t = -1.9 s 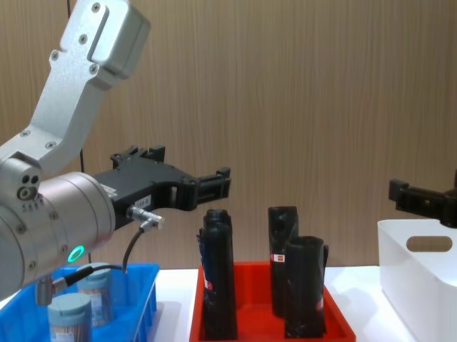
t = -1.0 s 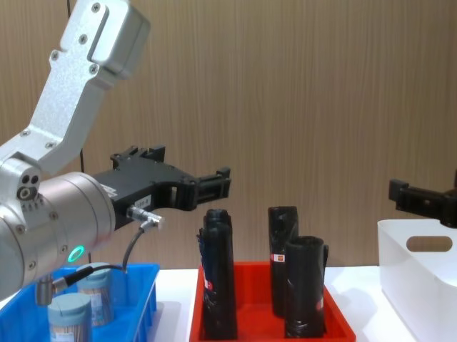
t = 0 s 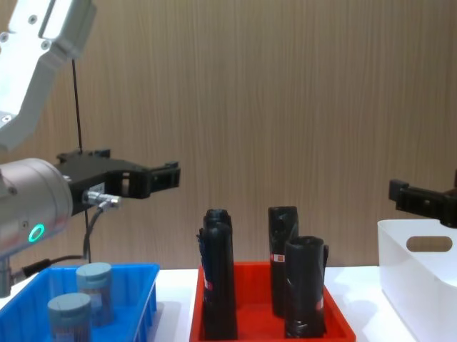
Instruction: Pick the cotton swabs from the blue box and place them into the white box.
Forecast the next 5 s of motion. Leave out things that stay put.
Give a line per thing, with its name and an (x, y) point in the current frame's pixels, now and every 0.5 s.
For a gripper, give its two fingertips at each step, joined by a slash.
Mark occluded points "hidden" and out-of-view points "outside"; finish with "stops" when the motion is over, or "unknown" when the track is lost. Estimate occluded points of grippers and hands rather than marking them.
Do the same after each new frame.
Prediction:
cotton swab jar with blue lid: (71, 328) (71, 328) (71, 328) (71, 328) (71, 328) (71, 328) (71, 328) (71, 328) (71, 328) (66, 312) (72, 281)
left gripper: (106, 159)/(175, 175) (77, 200)/(145, 205) (54, 240)/(120, 242) (42, 256)/(107, 260) (30, 273)/(94, 279) (29, 282)/(92, 289) (39, 284)/(100, 292) (49, 290)/(104, 299) (57, 300)/(96, 307) (53, 287)/(91, 293) (57, 259)/(94, 263)

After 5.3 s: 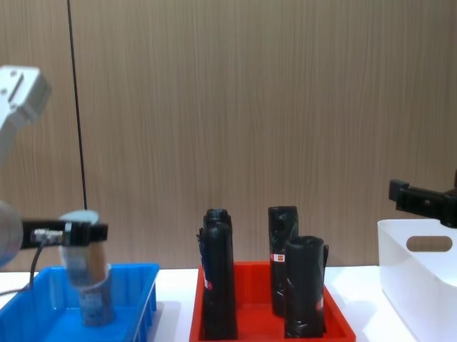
cotton swab jar with blue lid: (84, 249) (126, 208) (181, 190) (239, 189) (272, 195) (284, 201) (287, 202) stops
left gripper: (67, 229)/(104, 232) (109, 187)/(143, 190) (168, 167)/(193, 169) (229, 163)/(248, 165) (260, 167)/(279, 170) (272, 172)/(292, 175) (274, 173)/(295, 178) stops
right gripper: (394, 190)/(456, 180) (394, 190)/(456, 180) (394, 190)/(456, 180) (394, 190)/(456, 180) (394, 190)/(456, 180) (391, 190)/(454, 178) (379, 187)/(437, 173) (354, 192)/(404, 174) (324, 205)/(365, 181) (297, 216)/(335, 187) (275, 226)/(318, 192)

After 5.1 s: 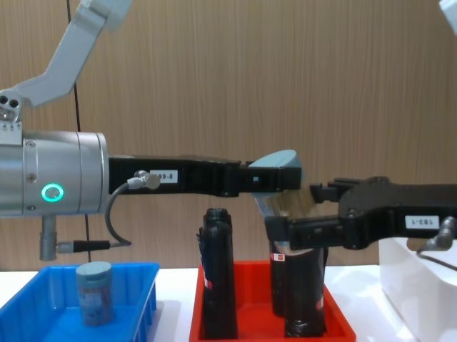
cotton swab jar with blue lid: (288, 202) (286, 204) (280, 207) (286, 211) (293, 214) (335, 204) (386, 190) (438, 181) hidden hidden hidden
left gripper: (275, 173)/(296, 178) (275, 173)/(296, 178) (273, 173)/(296, 178) (264, 172)/(299, 179) (255, 171)/(302, 179) (253, 170)/(302, 180) stops
right gripper: (271, 228)/(315, 193) (255, 234)/(313, 193) (253, 232)/(303, 196) (261, 225)/(303, 193) (268, 219)/(303, 190) (311, 206)/(345, 183) (363, 190)/(397, 174) (415, 179)/(448, 170) (451, 205)/(456, 195) (456, 223)/(456, 211) (455, 230)/(456, 217)

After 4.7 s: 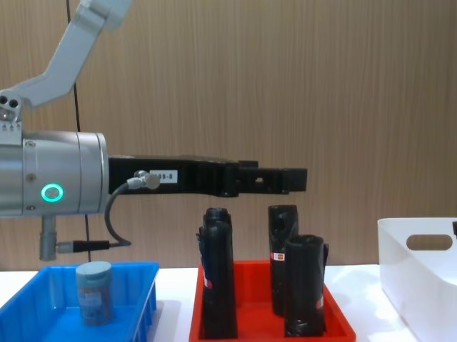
left gripper: (253, 170)/(302, 180) (249, 173)/(298, 184) (229, 177)/(283, 195) (206, 171)/(263, 192) (182, 164)/(244, 188) (166, 159)/(230, 185) (160, 157)/(226, 182) stops
right gripper: (456, 229)/(456, 216) (454, 230)/(456, 217) (439, 228)/(456, 215) (425, 220)/(456, 208) (411, 212)/(456, 200) (400, 202)/(456, 191) (395, 190)/(456, 180) (373, 203)/(433, 190) (351, 216)/(409, 201) (329, 229)/(385, 212) (305, 242)/(358, 223)

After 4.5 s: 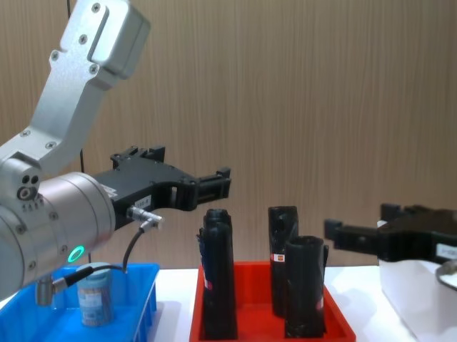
black garbage bag roll: (305, 286) (305, 286) (305, 286) (305, 286) (305, 286) (302, 286) (309, 249) (316, 212) (370, 161) (426, 148) (452, 178)
right gripper: (329, 229)/(385, 212) (305, 242)/(358, 223) (281, 254)/(332, 234) (280, 253)/(330, 234) (277, 265)/(323, 244) (276, 269)/(308, 252) (289, 219)/(321, 206) (302, 170)/(333, 160) (357, 119)/(389, 111) (411, 109)/(444, 102) (439, 140)/(455, 133)

